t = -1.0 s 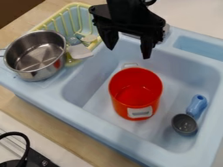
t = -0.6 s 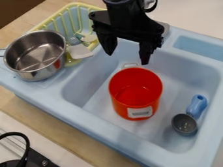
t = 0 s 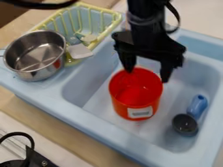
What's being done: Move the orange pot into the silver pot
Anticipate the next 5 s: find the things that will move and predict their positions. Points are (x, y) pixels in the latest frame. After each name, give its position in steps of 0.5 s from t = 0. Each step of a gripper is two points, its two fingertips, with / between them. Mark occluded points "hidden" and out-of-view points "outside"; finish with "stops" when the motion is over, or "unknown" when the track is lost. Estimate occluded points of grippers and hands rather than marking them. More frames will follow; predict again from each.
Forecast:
orange pot with grey handles: (136, 93) (136, 93) (136, 93) (134, 93) (134, 86) (136, 67) (135, 47) (120, 29) (100, 20) (81, 14) (66, 15)
black robot gripper: (130, 73)/(164, 82) (137, 85)/(171, 95) (144, 94)/(171, 102) (152, 99)/(163, 103) (153, 91)/(163, 96) (156, 71)/(166, 78) (155, 49)/(166, 56) (138, 29)/(149, 36) (118, 18)/(129, 25) (100, 9)/(112, 17) (86, 9)/(99, 16)

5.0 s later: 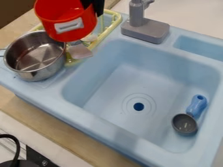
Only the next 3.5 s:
orange pot with grey handles: (66, 15) (40, 30) (31, 39) (32, 45) (35, 49) (36, 50) stops
black robot gripper: (86, 9)/(99, 16) (61, 25)/(74, 32) (50, 35)/(64, 41) (46, 41)/(67, 45) (40, 43)/(72, 43) (60, 45)/(97, 45) (96, 46)/(136, 50) (125, 47)/(166, 55)

